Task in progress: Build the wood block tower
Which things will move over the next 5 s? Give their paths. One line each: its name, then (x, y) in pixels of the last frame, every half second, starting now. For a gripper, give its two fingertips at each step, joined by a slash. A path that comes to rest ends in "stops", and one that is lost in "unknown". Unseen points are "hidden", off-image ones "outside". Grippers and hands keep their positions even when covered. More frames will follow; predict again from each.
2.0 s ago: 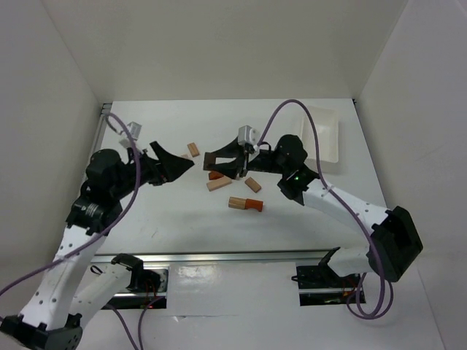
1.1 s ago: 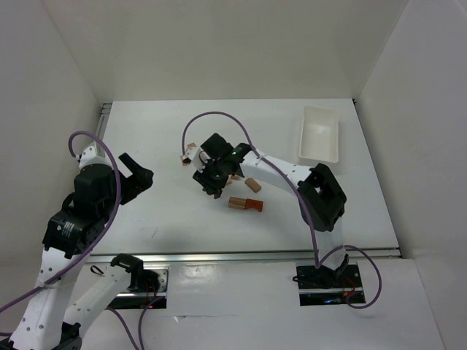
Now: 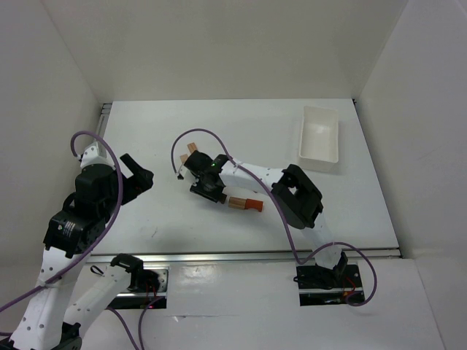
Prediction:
robot's left gripper: (128, 185)/(151, 172) (128, 186)/(151, 173) (128, 186)/(151, 173) (128, 186)/(151, 173) (129, 185)/(152, 173) (129, 185)/(152, 173) (129, 185)/(152, 173) (130, 185)/(153, 173) (131, 186)/(155, 174) (135, 185)/(159, 174) (142, 179)/(167, 169)
robot's right gripper: (214, 200)/(217, 192) (216, 205)/(220, 194) (218, 205)/(222, 197) (220, 206)/(224, 198) (221, 204)/(224, 196) (221, 205)/(224, 195) (224, 206)/(226, 197) (224, 206)/(227, 196) (224, 207)/(228, 193) (219, 208)/(225, 191) (215, 179)/(227, 157)

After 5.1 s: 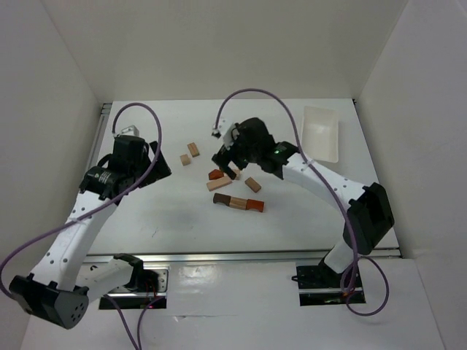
long light wood block: (219, 183) (219, 183) (219, 183) (219, 183) (219, 183) (219, 183) (218, 182) (217, 178) (221, 165) (236, 182) (234, 198)
robot's left gripper: (144, 179)/(168, 169) (156, 178)/(180, 171) (158, 176)/(182, 169) (158, 174)/(182, 168) (158, 170)/(183, 164) (157, 168)/(181, 163) (156, 168)/(181, 163) (156, 168)/(180, 162) (153, 167)/(178, 160) (159, 173)/(183, 167) (164, 174)/(187, 169)
robot's right gripper: (220, 170)/(233, 149) (234, 173)/(244, 155) (230, 179)/(234, 161) (226, 185)/(227, 168) (227, 187)/(226, 170) (224, 187)/(222, 173) (223, 185)/(222, 177) (222, 182)/(221, 175) (226, 171)/(229, 163) (242, 188)/(245, 181) (238, 203)/(242, 195)

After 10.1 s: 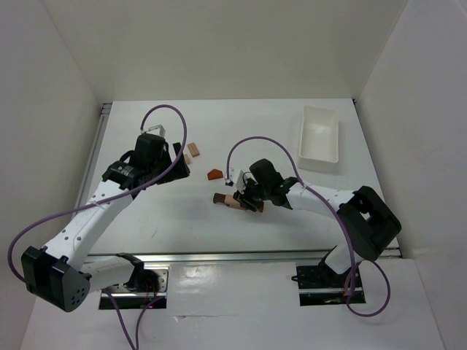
short brown wood block: hidden hidden hidden hidden hidden hidden (253, 184) (253, 184) (253, 185) (252, 185) (245, 175)
robot's left gripper: (164, 176)/(188, 170) (164, 176)/(188, 170) (164, 176)/(188, 170) (164, 176)/(188, 170) (164, 176)/(188, 170) (165, 176)/(188, 171) (168, 161)/(192, 155) (181, 144)/(204, 140) (183, 148)/(206, 144) (176, 155)/(200, 150) (166, 166)/(190, 160)
robot's right gripper: (241, 205)/(244, 197) (240, 205)/(243, 197) (240, 206)/(243, 196) (241, 206)/(243, 198) (241, 206)/(244, 197) (238, 207)/(244, 190) (244, 173)/(259, 157) (249, 182)/(262, 171) (248, 186)/(259, 177) (251, 186)/(256, 180) (242, 178)/(246, 170)

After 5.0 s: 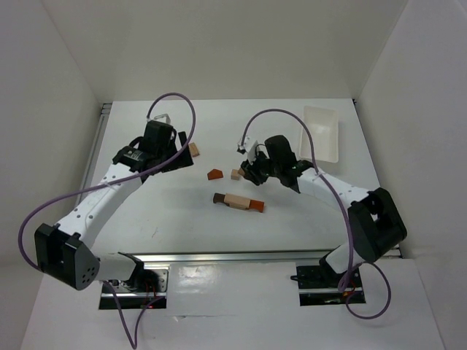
short brown wood block: (245, 174) (235, 196) stops
robot's left gripper: (167, 166)/(191, 160) (164, 170)/(188, 164) (164, 170)/(188, 164) (164, 170)/(188, 164) (164, 170)/(188, 164) (164, 170)/(188, 164) (165, 170)/(189, 164) (161, 170)/(185, 162) (136, 185)/(158, 167) (134, 195)/(156, 177) (137, 194)/(159, 177)
robot's right gripper: (244, 177)/(248, 170) (234, 201)/(237, 193) (236, 202)/(239, 194) (235, 202)/(238, 194) (235, 202)/(238, 193) (235, 202)/(238, 193) (233, 204)/(239, 188) (225, 182)/(237, 159) (193, 153)/(210, 139) (185, 153)/(204, 143) (186, 154)/(202, 146)

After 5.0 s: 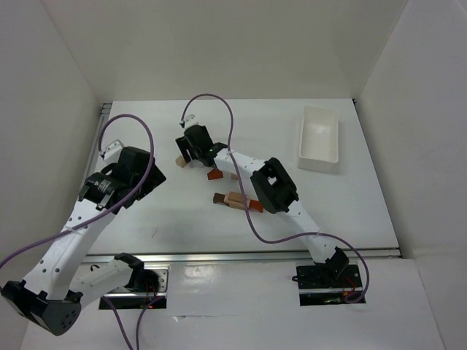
short tan wood block: (191, 152) hidden hidden (233, 179) (237, 190) (237, 192) stops
robot's left gripper: (137, 194)/(159, 177) (139, 192)/(162, 177) (150, 182)/(174, 171) (165, 172)/(188, 165) stops
robot's right gripper: (186, 154)/(202, 146) (188, 151)/(195, 147) (201, 146)/(207, 140) (231, 179)/(235, 172) (235, 193)/(238, 186) (235, 196)/(237, 188) stops

